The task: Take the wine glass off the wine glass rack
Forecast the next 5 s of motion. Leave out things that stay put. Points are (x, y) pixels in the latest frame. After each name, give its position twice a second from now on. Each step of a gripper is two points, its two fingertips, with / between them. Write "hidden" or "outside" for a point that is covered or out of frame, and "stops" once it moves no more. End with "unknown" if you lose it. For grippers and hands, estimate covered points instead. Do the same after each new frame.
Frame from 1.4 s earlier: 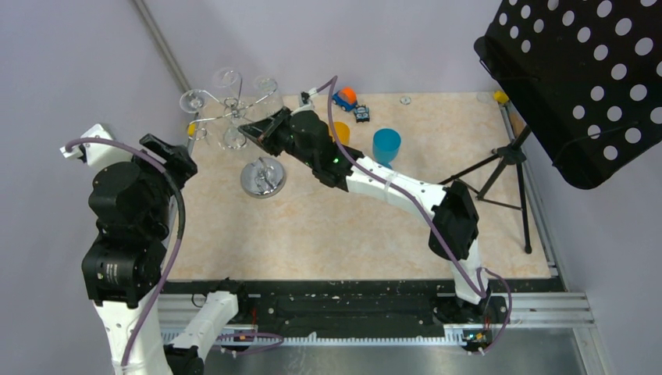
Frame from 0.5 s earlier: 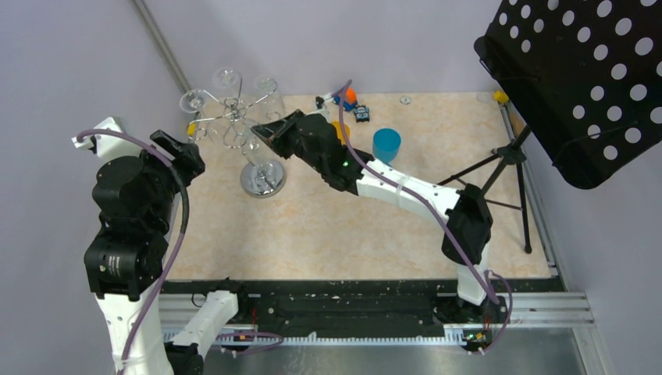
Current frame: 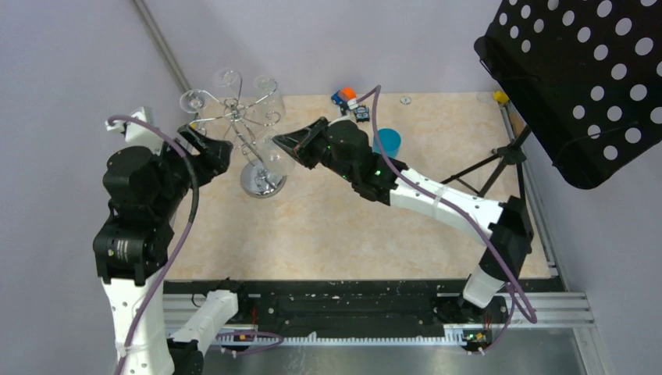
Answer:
short-stemmed clear glass: (271, 154) (292, 132) (313, 110) (318, 98) (311, 93) (305, 89) (304, 91) (312, 118) hidden (380, 183) (386, 190)
robot's left gripper: (208, 155)/(230, 143) (275, 152)/(285, 141) (285, 143)/(283, 127) (298, 118)/(289, 100) (297, 102)/(286, 91) (280, 88)/(277, 86) (283, 85)/(283, 85) (303, 109)/(303, 109) (350, 146)/(350, 146) (379, 172)/(379, 172) (397, 195)/(397, 195)
robot's right gripper: (276, 139)/(277, 139) (321, 140)/(321, 140) (335, 110)/(335, 110) (338, 85)/(338, 86) (336, 81)/(335, 82) (341, 81)/(341, 82) (351, 89)/(343, 103) (374, 123)/(384, 135) (402, 135)/(421, 140) (437, 130)/(454, 132) (438, 129)/(452, 125)

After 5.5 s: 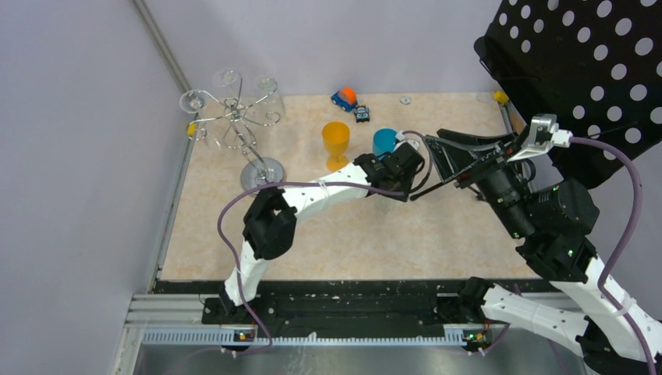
tall clear champagne flute: (203, 124) (203, 124) hidden (203, 124) (203, 124) (203, 124) (203, 124) (204, 123) (203, 115) (200, 108) (204, 113)
robot's left gripper: (393, 193)/(405, 197) (368, 146)/(396, 152) (249, 86)/(283, 77) (165, 110)/(190, 86) (171, 122)/(182, 100) (183, 116)/(189, 98) (184, 106)/(185, 101) (186, 99)/(186, 99) (183, 89)/(183, 89) (173, 79)/(173, 79) (187, 84)/(187, 84)
robot's right gripper: (425, 133)/(438, 128) (413, 132)/(426, 128) (392, 133)/(405, 130) (376, 134)/(390, 132) (370, 145)/(385, 142) (375, 144)/(391, 141) stops

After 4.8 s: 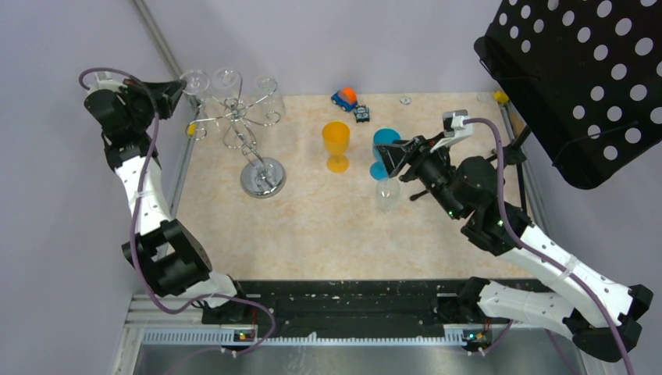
tall clear champagne flute: (204, 108) (206, 125) (168, 122) (162, 127) (198, 143) (252, 163) (264, 176) (264, 185) (275, 167) (315, 129) (335, 123)
robot's left gripper: (184, 81)/(184, 81) (188, 101)/(188, 101) (150, 101)/(150, 101) (138, 106)/(138, 106) (172, 128)/(172, 128) (218, 141)/(218, 141) (229, 152)/(229, 152) (232, 154)/(232, 154) (234, 161)/(228, 144) (234, 159)/(232, 145) (275, 160)/(277, 147)
robot's right gripper: (379, 142)/(394, 139) (378, 142)/(393, 140) (374, 144)/(394, 140) (366, 139)/(388, 135) (335, 136)/(352, 123) (296, 170)/(302, 147) (265, 179)/(267, 152) (247, 179)/(247, 175) (259, 154)/(259, 153) (316, 100)/(317, 99) (337, 92)/(338, 92)

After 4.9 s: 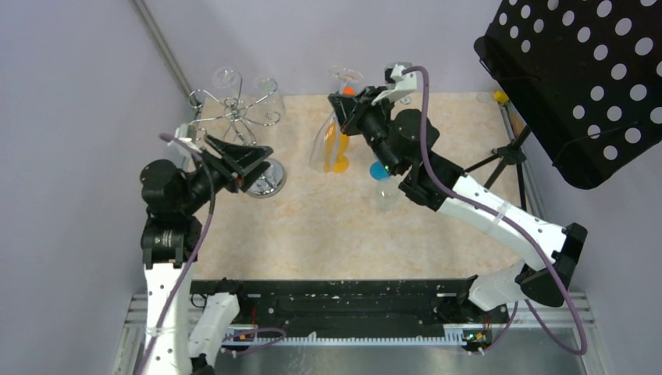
tall clear champagne flute: (333, 124) (348, 116) (349, 113) (347, 113) (344, 112) (337, 107) (322, 109) (314, 138) (328, 163) (337, 178) (336, 186)
robot's left gripper: (269, 160)/(270, 147) (315, 146)/(317, 133) (316, 140)/(315, 125) (312, 140)/(311, 126) (319, 128)/(318, 125) (314, 118)/(314, 118) (307, 115)/(308, 114) (306, 151)/(307, 151) (328, 163)/(329, 163) (344, 174)/(345, 175) (345, 180)/(347, 180)
robot's right gripper: (334, 94)/(335, 94) (367, 78)/(368, 79) (365, 78)/(365, 79) (367, 77)/(367, 77) (363, 79)/(364, 79) (362, 86)/(363, 91) (362, 107)/(370, 116) (384, 111)/(400, 115) (394, 117)/(414, 120) (416, 121)/(437, 125) (421, 125)/(441, 129)

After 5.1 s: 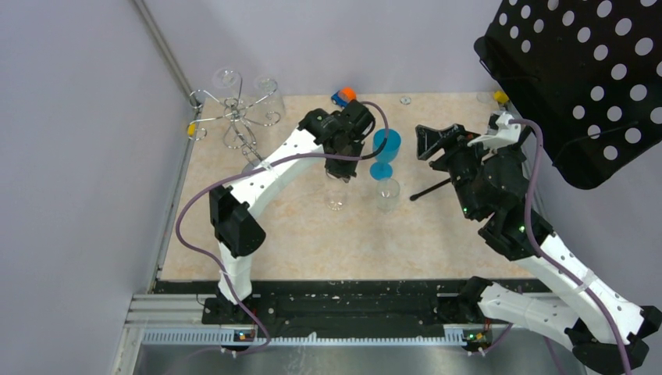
robot's left gripper: (345, 180)/(347, 181) (340, 179)/(350, 182) (314, 141)/(344, 145) (244, 82)/(261, 72) (194, 85)/(206, 70) (203, 81)/(210, 69) (214, 81)/(219, 70) (220, 76)/(220, 74) (222, 75)/(222, 74) (223, 62)/(223, 61) (230, 64)/(230, 63)

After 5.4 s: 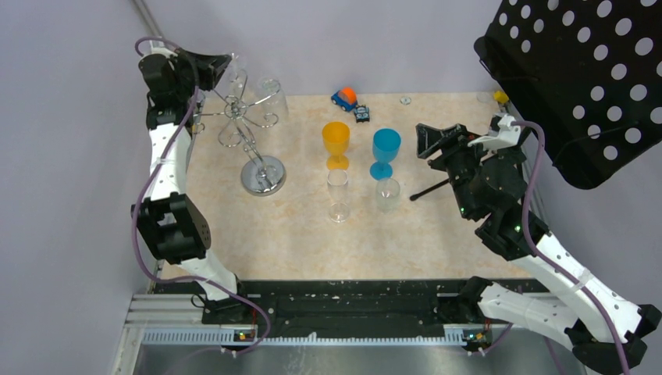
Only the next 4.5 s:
long-stemmed clear wine glass: (237, 86) (237, 94) (229, 96) (214, 80) (220, 44) (262, 31) (310, 45) (313, 51) (316, 57) (324, 58)
robot's left gripper: (229, 57)/(229, 57) (238, 64)/(238, 64) (225, 73)/(225, 72) (203, 52)/(203, 52) (194, 18)/(194, 18) (226, 1)/(225, 1) (256, 19)/(255, 19) (248, 30)/(247, 30) (254, 31)/(253, 30) (257, 31)/(257, 31)
robot's right gripper: (421, 124)/(438, 129) (420, 124)/(438, 129) (419, 124)/(436, 129) (419, 124)/(436, 129) (417, 124)/(438, 130) (375, 127)/(401, 124) (368, 81)/(377, 79) (361, 66)/(356, 59) (353, 72)/(346, 64) (350, 72)/(349, 71)

